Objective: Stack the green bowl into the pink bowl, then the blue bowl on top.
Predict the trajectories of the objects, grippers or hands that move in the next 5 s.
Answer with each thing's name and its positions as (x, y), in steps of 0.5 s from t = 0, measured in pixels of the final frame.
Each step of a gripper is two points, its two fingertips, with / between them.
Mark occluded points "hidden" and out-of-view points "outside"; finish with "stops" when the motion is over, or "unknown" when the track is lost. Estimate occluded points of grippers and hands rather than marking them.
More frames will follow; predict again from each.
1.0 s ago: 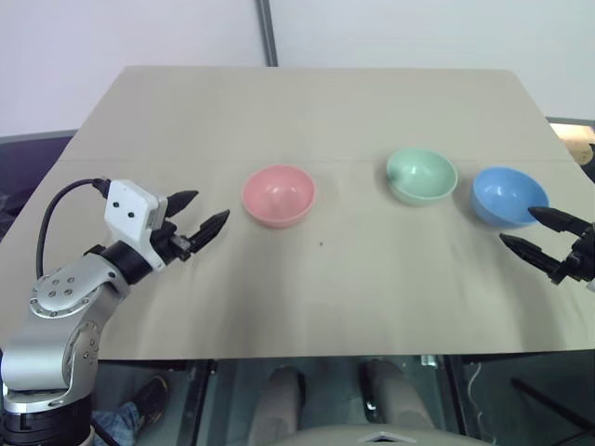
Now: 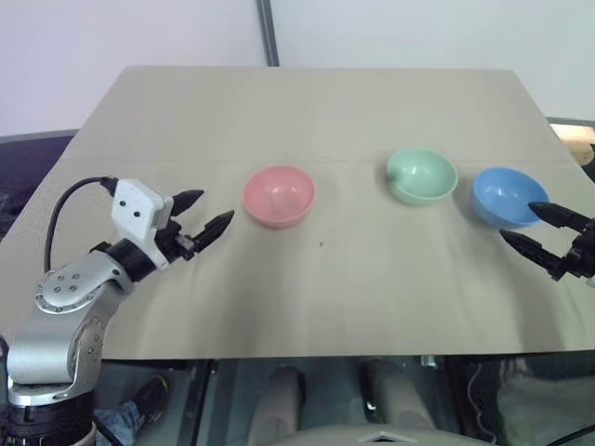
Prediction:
pink bowl: (279, 196) (279, 196) (272, 205) (287, 202) (284, 194) (288, 194) (278, 191) (321, 206) (329, 236) stops
left gripper: (205, 191)/(234, 210) (250, 188)/(268, 216) (280, 206)/(289, 235) (292, 204)/(298, 235) (289, 196)/(297, 227) (289, 203)/(296, 233) (290, 218)/(294, 223) (325, 237)/(327, 243) (327, 245)/(321, 290) (292, 170)/(309, 211) (271, 173)/(288, 214)
right gripper: (528, 204)/(499, 230) (523, 197)/(494, 225) (520, 194)/(489, 221) (519, 196)/(489, 223) (513, 196)/(482, 222) (513, 196)/(483, 222) (515, 195)/(484, 222) (514, 195)/(483, 223) (512, 197)/(481, 225) (498, 190)/(470, 219) (424, 177)/(407, 207)

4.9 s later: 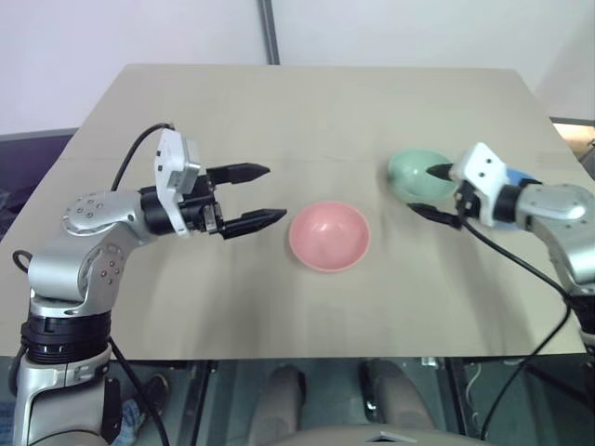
green bowl: (422, 177) (430, 178) (416, 170) (352, 166) (342, 200) (324, 233) stops
blue bowl: (509, 197) (509, 197) (509, 197) (509, 197) hidden (509, 197) (509, 197) (513, 195) (481, 177) (356, 183) (333, 230)
left gripper: (271, 170)/(287, 211) (275, 184)/(290, 228) (273, 185)/(288, 229) (271, 179)/(286, 222) (276, 180)/(289, 223) (278, 183)/(291, 225) (285, 189)/(294, 232) stops
right gripper: (426, 170)/(406, 204) (416, 204)/(410, 218) (403, 192)/(391, 203) (354, 193)/(344, 209) (360, 196)/(355, 223) (400, 199)/(393, 229) (484, 193)/(476, 215) (488, 221)/(482, 231) (460, 200)/(453, 207) (365, 211)/(348, 229) (325, 222)/(327, 263)

